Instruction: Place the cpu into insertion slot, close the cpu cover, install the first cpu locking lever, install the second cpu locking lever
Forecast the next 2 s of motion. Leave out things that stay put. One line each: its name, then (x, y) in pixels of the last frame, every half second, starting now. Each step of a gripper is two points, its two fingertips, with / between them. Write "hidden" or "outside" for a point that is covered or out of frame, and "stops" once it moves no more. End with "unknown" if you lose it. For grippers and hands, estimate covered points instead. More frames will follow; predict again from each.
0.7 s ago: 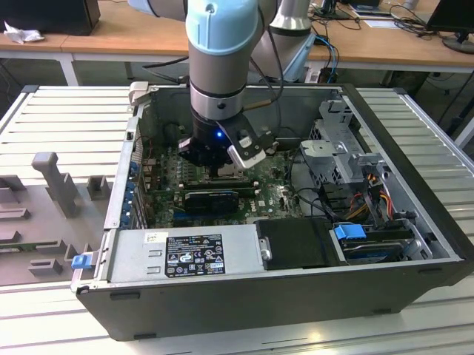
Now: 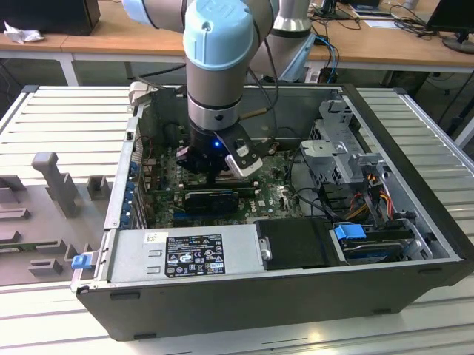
gripper: (211, 182)/(211, 182) (206, 182)/(206, 182) (205, 182)/(205, 182) (204, 183)/(203, 183) (202, 178)/(202, 178)

